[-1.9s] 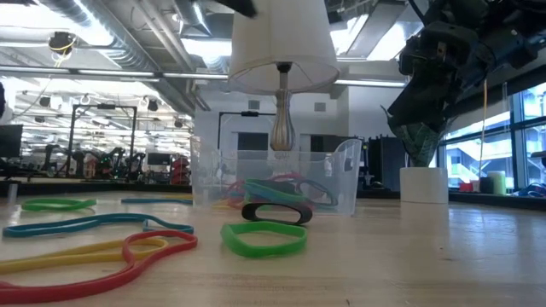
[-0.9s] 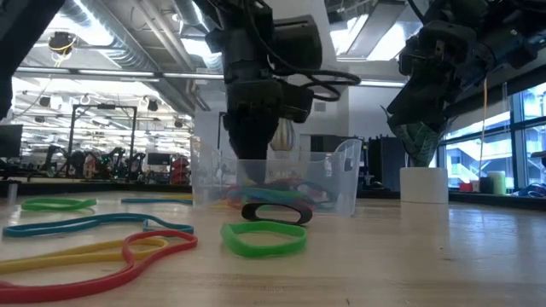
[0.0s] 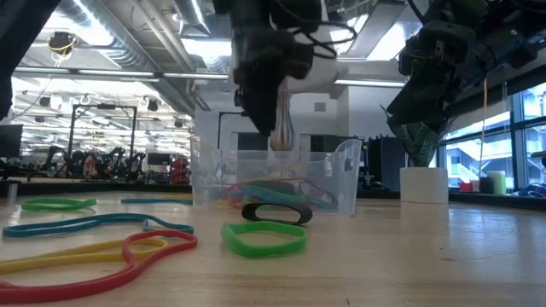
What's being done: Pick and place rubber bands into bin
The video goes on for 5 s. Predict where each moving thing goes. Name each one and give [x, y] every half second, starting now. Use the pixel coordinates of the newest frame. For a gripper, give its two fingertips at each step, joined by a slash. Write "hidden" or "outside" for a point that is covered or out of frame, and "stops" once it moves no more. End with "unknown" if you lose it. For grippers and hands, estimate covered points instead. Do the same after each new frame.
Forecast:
green rubber band: hidden hidden hidden hidden hidden hidden hidden [374, 100] [326, 142] [277, 183] [265, 197]
robot's left gripper: [266, 138]/[270, 133] [235, 94]/[235, 94] [161, 67]/[161, 67] [143, 56]/[143, 56] [141, 55]/[141, 55] [141, 55]/[141, 55] [145, 53]/[145, 52] [151, 47]/[150, 47] [150, 48]/[150, 48] [153, 60]/[152, 59] [154, 65]/[154, 65]
robot's right gripper: [386, 113]/[387, 124] [386, 109]/[387, 112] [521, 110]/[522, 110] outside outside outside outside [343, 80]/[343, 80] [273, 126]/[273, 126] [275, 169]/[275, 170] [269, 148]/[284, 156]

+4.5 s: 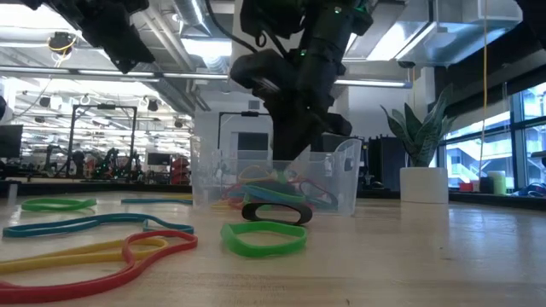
green rubber band: [277, 183] [265, 197] stops
wide black band: [276, 213] [276, 213] [276, 213] [276, 213] [276, 213] [278, 207] [278, 126] [276, 50] [281, 124] [281, 171] [259, 182]
robot's left gripper: [153, 60]/[152, 59] [154, 65]/[154, 65] [152, 60]/[151, 60] [151, 59]/[151, 58] [149, 58]/[149, 58] [149, 58]/[149, 58] [149, 58]/[149, 58] [149, 59]/[149, 58] [146, 63]/[145, 62] [139, 69]/[138, 69] [141, 72]/[141, 72]
robot's right gripper: [275, 169]/[275, 170] [269, 148]/[284, 156] [284, 58]/[294, 73] [321, 108]/[337, 128] [286, 207]/[314, 217] [272, 222]/[299, 228] [283, 195]/[284, 196] [269, 31]/[269, 32] [265, 136]/[265, 136] [265, 157]/[273, 161] [274, 105]/[284, 114]

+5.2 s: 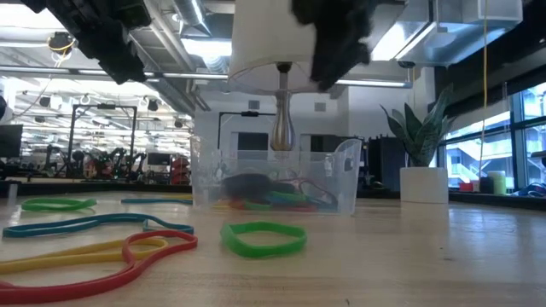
thin blue rubber band: [159, 201] [159, 201] [159, 201] [159, 201] [159, 201] [151, 196] [177, 107] [243, 111] [271, 172] [269, 174] [267, 176]
robot's left gripper: [144, 80]/[144, 80] [156, 94]/[156, 94] [165, 113]/[165, 113] [155, 162]/[156, 162] [134, 204]/[138, 211] [126, 190]/[126, 190] [177, 82]/[177, 82] [233, 77]/[233, 77] [270, 155]/[270, 155] [283, 147]/[288, 145] [280, 90]/[278, 86]
robot's right gripper: [312, 84]/[319, 93] [395, 73]/[397, 89] [425, 108]/[423, 122] [426, 113]/[422, 124] [425, 111]/[421, 123] [424, 111]/[421, 123] [424, 110]/[420, 122] stops

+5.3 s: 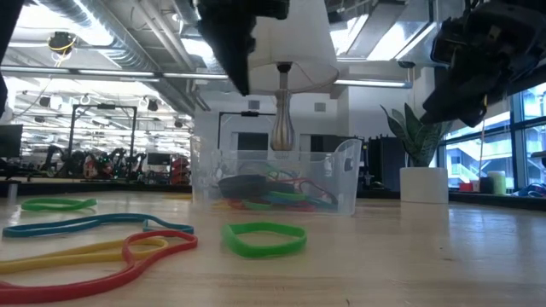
green rubber band: [59, 205] [59, 205] [48, 204] [60, 183] [189, 96] [294, 136] [309, 174] [303, 183] stops
robot's left gripper: [247, 97]/[246, 94] [154, 132]/[150, 132] [76, 200]/[69, 203] [71, 185]/[71, 185] [201, 74]/[201, 74] [304, 118]/[304, 118] [304, 176]/[305, 175] [278, 90]/[279, 83] [198, 72]/[198, 72] [139, 75]/[139, 75] [123, 72]/[123, 72]
robot's right gripper: [423, 109]/[420, 122] [423, 112]/[422, 125] [414, 111]/[417, 125] [412, 108]/[416, 124] [412, 108]/[415, 123] [413, 109]/[415, 123] [414, 110]/[415, 124] [408, 100]/[410, 115] [386, 57]/[386, 58] [450, 110]/[451, 110] outside

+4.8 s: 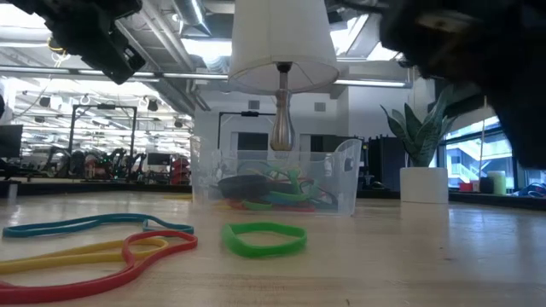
green rubber band: hidden hidden [480, 126] [304, 99] [270, 153] [273, 175] [276, 175] stops
robot's left gripper: [127, 73]/[127, 73] [123, 72]/[122, 72] [122, 72]/[122, 72] [129, 76]/[129, 76] [129, 77]/[129, 77] [137, 81]/[137, 81] [136, 81]/[136, 81] [135, 82]/[135, 82] [128, 89]/[127, 89] stops
robot's right gripper: [541, 170]/outside outside [464, 118]/[465, 118] [272, 66]/[272, 66] [257, 153]/[257, 153] [241, 161]/[257, 164] [229, 82]/[254, 98] [153, 75]/[173, 88] [92, 200]/[119, 193] [112, 221]/[114, 220] [95, 174]/[102, 173]

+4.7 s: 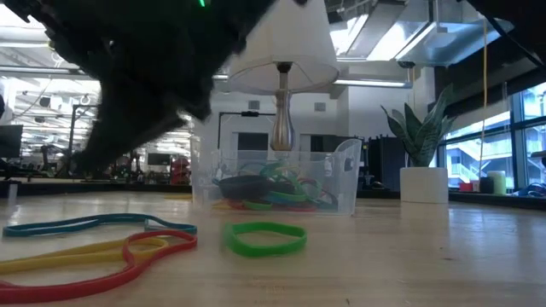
thin yellow rubber band: [266, 181] [266, 181] [259, 181] [248, 182] stops
green rubber band: [265, 200] [265, 200] [257, 201] [247, 201] stops
wide black band: [243, 187] [242, 187] [235, 187] [224, 188] stops
thin blue rubber band: [266, 177] [266, 177] [259, 177] [247, 177] stops
green rubber band: [301, 186] [301, 186] [294, 186] [284, 186] stops
green rubber band: [277, 176] [277, 176] [271, 176] [261, 176] stops
large blue rubber band: [100, 225] [100, 225] [104, 213] [130, 183] [218, 148] [270, 159] [272, 180] [275, 186] stops
clear plastic bin: [275, 179] [274, 179] [268, 179] [258, 178] stops
robot's left gripper: [127, 89]/[126, 89] [127, 89]/[127, 89] [127, 89]/[127, 89] [127, 89]/[127, 89] [128, 88]/[127, 88] [129, 88]/[129, 88] [137, 91]/[137, 91] [153, 94]/[152, 93] [172, 95]/[172, 93] [172, 165]/[172, 166] [182, 198]/[177, 201]
robot's right gripper: [86, 172]/[87, 172] [96, 180]/[109, 178] [113, 227]/[120, 224] [132, 115]/[133, 115] [235, 28]/[235, 28] [264, 127]/[264, 127] [257, 174]/[260, 173] [275, 113]/[272, 119] [367, 78]/[363, 89] [397, 110]/[398, 123] [388, 116]/[394, 128]

